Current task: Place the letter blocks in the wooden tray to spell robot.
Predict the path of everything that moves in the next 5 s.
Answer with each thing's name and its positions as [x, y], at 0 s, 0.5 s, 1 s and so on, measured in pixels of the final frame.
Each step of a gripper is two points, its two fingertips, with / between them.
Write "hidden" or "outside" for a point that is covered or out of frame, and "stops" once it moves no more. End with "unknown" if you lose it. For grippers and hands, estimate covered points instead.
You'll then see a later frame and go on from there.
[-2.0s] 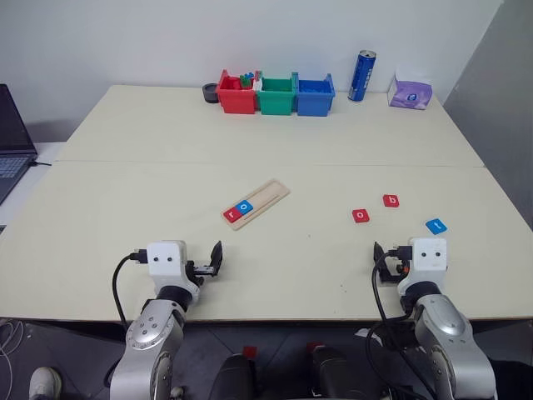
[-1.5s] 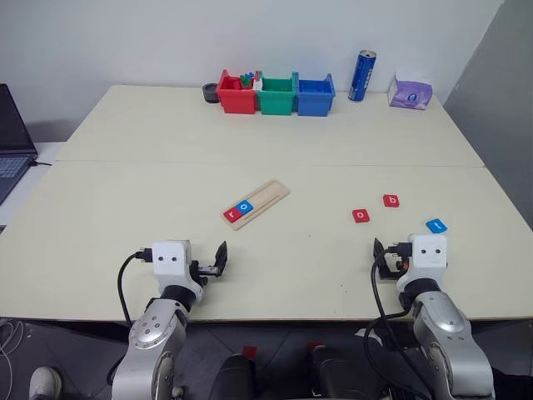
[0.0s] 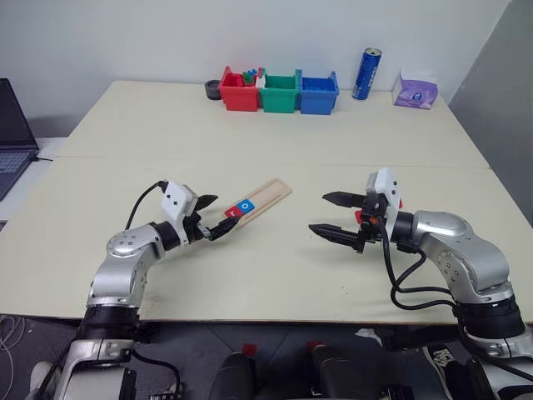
wooden tray: [256, 204] [256, 204] [256, 204] [257, 203] [257, 202] [278, 227] [279, 251] stops
red letter r block: [232, 215] [232, 215] [232, 215] [233, 214] [233, 212] [249, 231] [247, 247] [248, 247] [248, 249] [248, 249] hidden
blue letter o block: [244, 207] [244, 207] [244, 207] [245, 206] [245, 205] [263, 227] [263, 248] stops
left gripper: [218, 197]/[241, 217] [227, 199]/[245, 220] [229, 205]/[247, 227] [231, 202]/[249, 223] [231, 202]/[247, 222] [251, 219]/[260, 245] [254, 236]/[253, 266] [256, 235]/[253, 266] [254, 236]/[251, 270] [257, 213]/[263, 250] [278, 206]/[294, 239]
right gripper: [308, 226]/[322, 197] [306, 223]/[321, 195] [304, 221]/[320, 193] [304, 223]/[319, 194] [304, 223]/[319, 194] [309, 227]/[322, 196] [314, 250]/[324, 214] [316, 256]/[325, 218] [315, 253]/[324, 216] [348, 232]/[374, 211] [373, 211]/[409, 203]

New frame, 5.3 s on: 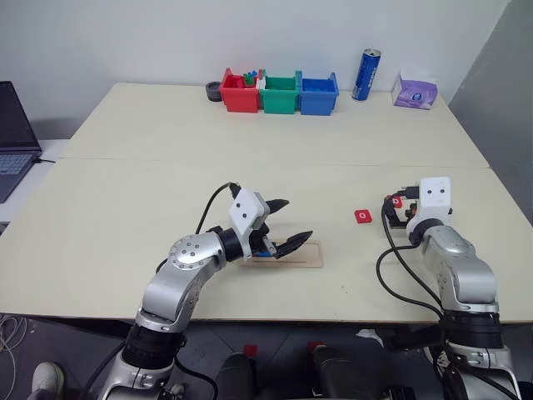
red letter b block: [392, 201] [392, 201] [392, 201] [390, 215] [380, 243] [371, 264] [369, 267] [369, 267] [369, 267] [366, 265] [319, 248]
left gripper: [290, 202]/[313, 232] [293, 201]/[316, 231] [295, 202]/[319, 232] [294, 209]/[316, 242] [294, 222]/[311, 259] [295, 235]/[309, 276] [295, 238]/[306, 280] [301, 242]/[305, 287] [303, 243]/[304, 289] [302, 243]/[302, 289] [270, 233]/[273, 275]
right gripper: [387, 198]/[430, 198] [379, 200]/[418, 199] [377, 199]/[409, 199] [379, 212]/[399, 212] [370, 240]/[389, 239] [361, 262]/[381, 259] [353, 250]/[390, 236] [357, 268]/[373, 239] [361, 283]/[366, 249] [362, 276]/[365, 255] [316, 257]/[319, 240]

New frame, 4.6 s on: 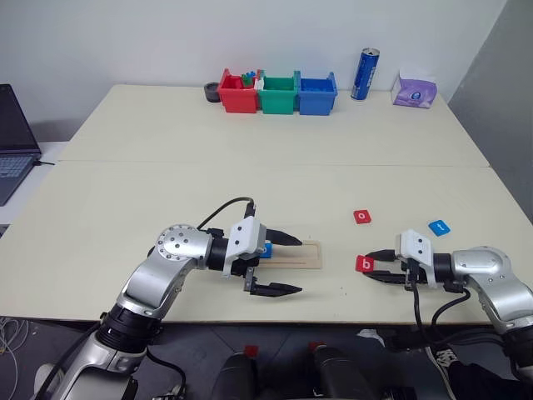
red letter b block: [365, 264] [307, 244] [291, 246] [285, 248] stops
left gripper: [302, 243]/[302, 289] [261, 231]/[266, 271] [241, 234]/[250, 272] [238, 234]/[249, 270] [236, 231]/[248, 267] [235, 229]/[247, 265] stops
right gripper: [362, 273]/[365, 256] [305, 253]/[308, 236] [288, 255]/[291, 238] [283, 256]/[285, 240] [282, 259]/[284, 235] [278, 254]/[283, 222] [282, 235]/[284, 225] [279, 233]/[280, 230] [276, 236]/[277, 233] [276, 237]/[277, 233] [272, 241]/[272, 238]

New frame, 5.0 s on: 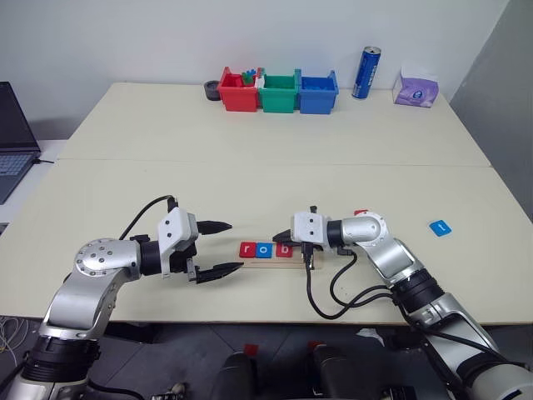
red letter o block: [361, 216] [361, 216] [361, 216] [361, 216] hidden [361, 216] [361, 216] [362, 220] [367, 243] [353, 261] [350, 266]
left gripper: [232, 227]/[244, 263] [232, 227]/[244, 263] [232, 227]/[244, 263] [232, 226]/[244, 263] [252, 225]/[266, 264] [272, 222]/[288, 260] [273, 222]/[290, 259] [272, 221]/[288, 258] [270, 225]/[286, 263] [271, 228]/[286, 267] [273, 228]/[288, 267]
right gripper: [272, 241]/[272, 238] [272, 237]/[272, 234] [275, 237]/[275, 235] [273, 239]/[274, 237] [317, 227]/[324, 217] [343, 222]/[375, 212] [351, 219]/[385, 215] [351, 219]/[373, 218] [357, 241]/[377, 239] [341, 261]/[364, 254] [346, 258]/[366, 231]

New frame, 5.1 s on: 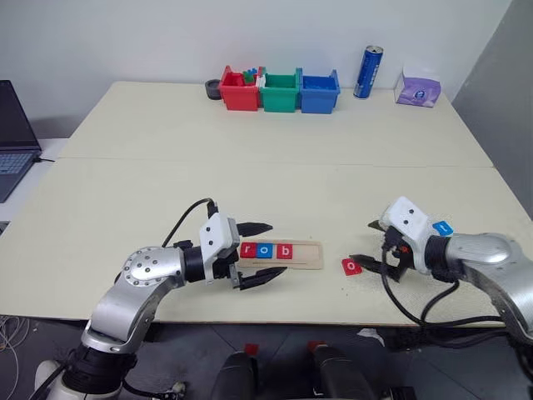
red letter o block: [351, 266] [351, 266] [351, 266] [333, 250] [306, 242] [301, 251] stops
left gripper: [273, 227]/[288, 267] [281, 231]/[291, 273] [280, 229]/[290, 272] [273, 226]/[282, 267] [245, 219]/[254, 258] [244, 220]/[255, 260] [245, 221]/[256, 260] [245, 221]/[256, 260] [272, 217]/[283, 258] [310, 201]/[325, 238] [315, 206]/[329, 243]
right gripper: [349, 256]/[368, 225] [342, 279]/[346, 243] [345, 277]/[346, 251] [329, 259]/[331, 242] [301, 251]/[304, 233] [297, 259]/[298, 242] [296, 258]/[298, 241] [295, 265]/[298, 232] [353, 217]/[376, 196] [411, 223]/[450, 216] [424, 226]/[454, 221]

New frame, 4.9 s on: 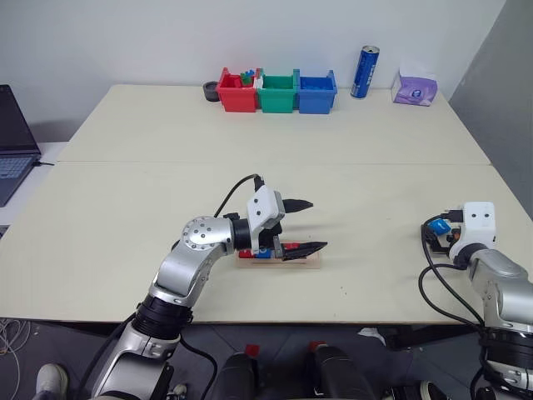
blue letter t block: [440, 227] [440, 225] [374, 239] [361, 246] [349, 252] [349, 252] [349, 252] [349, 252] [342, 246] [316, 239] [319, 248]
left gripper: [314, 205]/[328, 242] [319, 208]/[331, 247] [302, 219]/[313, 259] [291, 225]/[302, 264] [281, 230]/[291, 269] [281, 229]/[289, 269] [287, 224]/[292, 265] [293, 222]/[298, 263] [290, 224]/[295, 265] [257, 228]/[262, 267] [257, 225]/[265, 265]
right gripper: [423, 226]/[456, 221] [430, 226]/[450, 221] [367, 243]/[384, 234] [346, 251]/[371, 235] [325, 259]/[359, 237] [339, 246]/[358, 216] [343, 258]/[352, 226] [343, 264]/[347, 239] [339, 255]/[342, 237] [314, 248]/[316, 231] [316, 256]/[318, 238]

